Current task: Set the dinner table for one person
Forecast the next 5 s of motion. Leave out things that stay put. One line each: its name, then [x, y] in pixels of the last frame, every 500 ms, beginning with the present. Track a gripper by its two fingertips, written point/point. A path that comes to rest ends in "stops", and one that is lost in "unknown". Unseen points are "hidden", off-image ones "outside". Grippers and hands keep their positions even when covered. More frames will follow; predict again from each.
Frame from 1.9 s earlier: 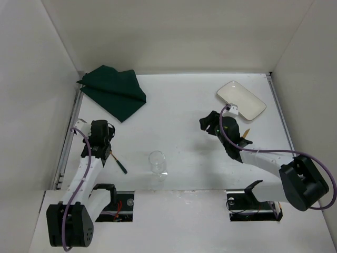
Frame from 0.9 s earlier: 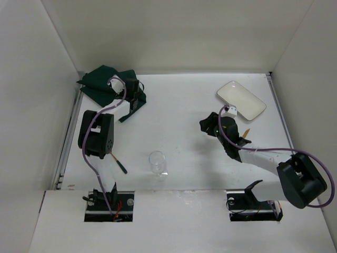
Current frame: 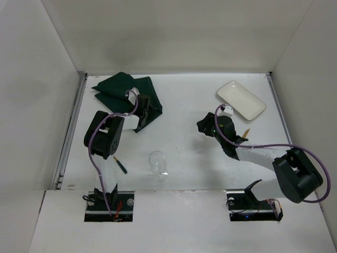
dark green cloth placemat: [130, 100] [143, 112] [142, 120] [142, 120] [142, 120] [144, 119] [157, 117] [168, 121] [172, 124] stops
robot's left gripper: [153, 109]/[154, 109] [155, 132]/[156, 132] [143, 140]/[146, 139] [136, 142]/[139, 139] [123, 147]/[129, 141] [121, 152]/[125, 146] [122, 148]/[126, 143] [121, 151]/[125, 146] [120, 153]/[126, 148] [126, 147]/[129, 145] [125, 145]/[129, 142]
robot's right gripper: [198, 123]/[205, 125] [191, 123]/[202, 126] [173, 105]/[180, 111] [174, 109]/[178, 113] [172, 110]/[174, 111] [175, 111]/[175, 111] [201, 123]/[201, 123] [214, 142]/[214, 142] [219, 143]/[226, 149] [217, 148]/[219, 150] [215, 144]/[218, 146]

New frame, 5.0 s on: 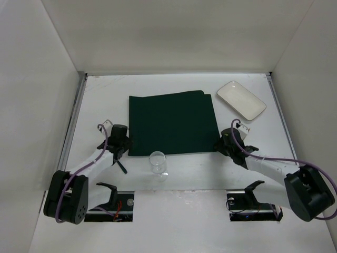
white rectangular plate: [241, 100] [241, 100] [241, 100] [241, 100] [241, 100] [240, 99] [239, 96] [239, 94] [226, 93] [179, 108] [170, 117]
robot's left gripper: [125, 145]/[129, 142] [123, 141]/[127, 137] [133, 132]/[134, 131] [135, 133]/[138, 131] [135, 132]/[139, 130] [136, 132]/[139, 130] [135, 132]/[138, 130] [135, 133]/[138, 131] [136, 134]/[139, 131] [134, 133]/[138, 130] [131, 135]/[134, 133]
robot's right gripper: [215, 144]/[218, 146] [215, 139]/[222, 144] [226, 129]/[226, 129] [257, 108]/[258, 110] [254, 112]/[257, 117] [254, 112]/[255, 114] [248, 109]/[250, 113] [249, 108]/[249, 108] [242, 105]/[242, 106] [201, 112]/[201, 112] [190, 120]/[190, 120]

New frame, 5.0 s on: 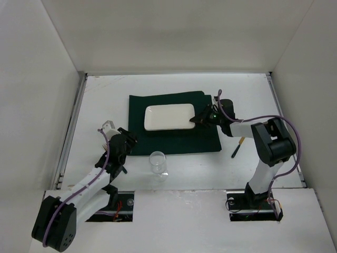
robot's left gripper: [131, 135]/[134, 133] [131, 136]/[135, 133] [131, 136]/[135, 133] [131, 136]/[135, 133] [131, 136]/[135, 134] [139, 133]/[140, 132] [137, 131]/[140, 129] stops
robot's right gripper: [190, 120]/[190, 120] [186, 122]/[187, 122] [188, 126]/[188, 127] [190, 125]/[191, 127] [195, 114]/[202, 117] [187, 120]/[187, 120] [161, 136]/[166, 132] [159, 150]/[164, 145] [158, 152]/[161, 147] [158, 152]/[160, 150] [159, 152]/[160, 151]

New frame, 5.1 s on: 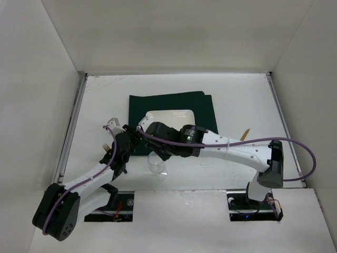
clear wine glass: [157, 165] [160, 159] [184, 123] [205, 95] [209, 91] [207, 93] stops
robot's left gripper: [136, 131]/[140, 129] [136, 131]/[140, 129] [136, 131]/[140, 128] [137, 131]/[140, 129] [138, 133]/[141, 130] [138, 133]/[142, 130] [138, 133]/[142, 130] [138, 133]/[142, 130] [141, 133]/[144, 131] [144, 134]/[147, 132] [143, 134]/[147, 132]
robot's right gripper: [159, 152]/[160, 151] [162, 148]/[162, 148] [195, 113]/[195, 113] [223, 83]/[223, 83] [221, 82]/[221, 82] [218, 84]/[218, 84] [212, 83]/[217, 82] [214, 80]/[222, 80] [232, 107]/[232, 107] [237, 144]/[240, 146] [236, 147]/[239, 148]

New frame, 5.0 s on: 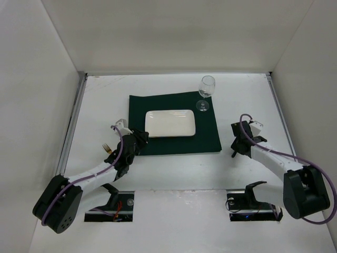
gold knife with dark green handle: [241, 143] [239, 140] [239, 137] [213, 124] [205, 127] stops
robot's left gripper: [143, 134]/[147, 132] [143, 134]/[147, 132] [143, 135]/[147, 132] [143, 135]/[146, 133] [142, 135]/[146, 133] [142, 135]/[146, 133] [142, 135]/[146, 133] [138, 133]/[141, 131] [117, 154]/[121, 150] [117, 168]/[121, 165] [119, 166]/[121, 164]
robot's right gripper: [237, 147]/[239, 148] [235, 145]/[237, 146] [236, 143]/[237, 143] [214, 129]/[215, 129] [205, 133]/[206, 133] [207, 134]/[208, 134] [205, 134]/[209, 134] [209, 121]/[212, 121] [198, 129]/[200, 129] stops

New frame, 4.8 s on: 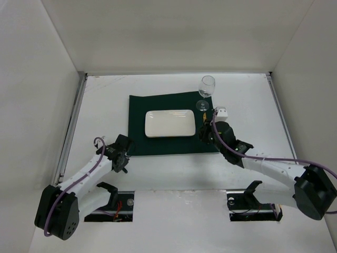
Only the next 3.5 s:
gold fork with dark green handle: [115, 159] [125, 145] [136, 131] [138, 127] stops
robot's left gripper: [120, 167]/[122, 165] [124, 147]/[126, 145] [137, 137]/[139, 137] [138, 135]/[140, 135] [136, 135]/[141, 135] [134, 125]/[141, 124] [108, 141]/[115, 135] [107, 152]/[113, 145]
robot's right gripper: [197, 129]/[200, 129] [198, 129]/[200, 129] [198, 129]/[201, 129] [198, 130]/[200, 130] [198, 130]/[200, 130] [202, 129]/[208, 129] [234, 123]/[240, 128] [233, 124]/[239, 130]

